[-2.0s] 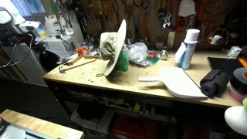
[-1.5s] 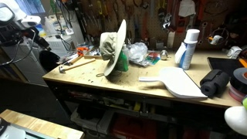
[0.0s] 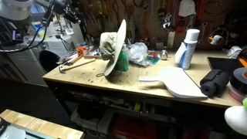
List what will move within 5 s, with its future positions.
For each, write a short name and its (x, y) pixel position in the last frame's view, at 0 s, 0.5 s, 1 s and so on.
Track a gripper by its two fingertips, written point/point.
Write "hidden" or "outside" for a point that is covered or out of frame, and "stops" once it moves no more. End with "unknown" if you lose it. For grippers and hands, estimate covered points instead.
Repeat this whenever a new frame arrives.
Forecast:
khaki wide-brim hat: (113, 47) (113, 47) (113, 47) (113, 47) (113, 47) (111, 46) (109, 45) (104, 37) (98, 34) (92, 36) (90, 37)
gripper: (85, 24)/(84, 19) (87, 25)/(87, 19) (93, 29)/(96, 25) (98, 36)/(100, 32) (101, 37)/(103, 33) (104, 36)/(105, 34) (103, 34)/(103, 34) (100, 24)/(100, 24) (90, 20)/(90, 20) (83, 21)/(83, 21) (82, 24)/(81, 23)

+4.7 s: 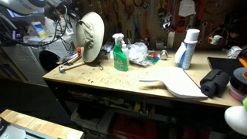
khaki wide-brim hat: (90, 37) (91, 37) (92, 36) (94, 34) (99, 34) (101, 37) (103, 40) (103, 44) stops
gripper: (81, 23)/(81, 23) (82, 24)/(81, 24) (82, 23)/(81, 23) (85, 20)/(84, 20) (91, 20)/(91, 20) (96, 23)/(96, 23) (100, 27)/(100, 26) (103, 31)/(102, 31) (103, 34)/(101, 32) (103, 30)/(97, 26) (95, 33)/(89, 30)

